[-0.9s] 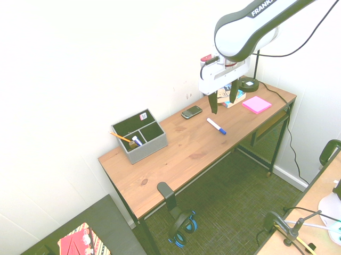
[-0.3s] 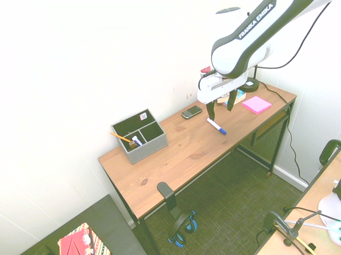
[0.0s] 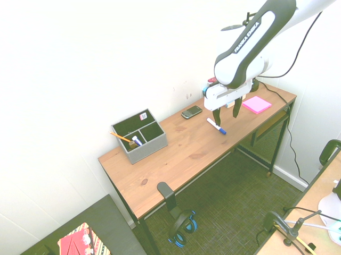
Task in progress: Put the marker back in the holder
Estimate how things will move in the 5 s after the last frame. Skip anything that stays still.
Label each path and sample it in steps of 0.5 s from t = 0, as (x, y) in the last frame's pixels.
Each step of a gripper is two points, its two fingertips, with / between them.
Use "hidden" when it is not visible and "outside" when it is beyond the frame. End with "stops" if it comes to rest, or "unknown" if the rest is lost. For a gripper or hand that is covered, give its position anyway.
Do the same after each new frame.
white marker with blue cap: (216, 126) (216, 126) (216, 126) (216, 126) (216, 126) (192, 118) (154, 112) (145, 113) (144, 115) (142, 117) (137, 126)
robot gripper: (218, 126)/(235, 118) (217, 135)/(232, 126) (218, 136)/(229, 130) (220, 135)/(227, 131) (221, 133)/(225, 131) (195, 123)/(200, 122) (153, 115)/(158, 116) (141, 118)/(145, 120) (138, 119)/(143, 121) (136, 119)/(142, 122) (133, 115)/(144, 121)

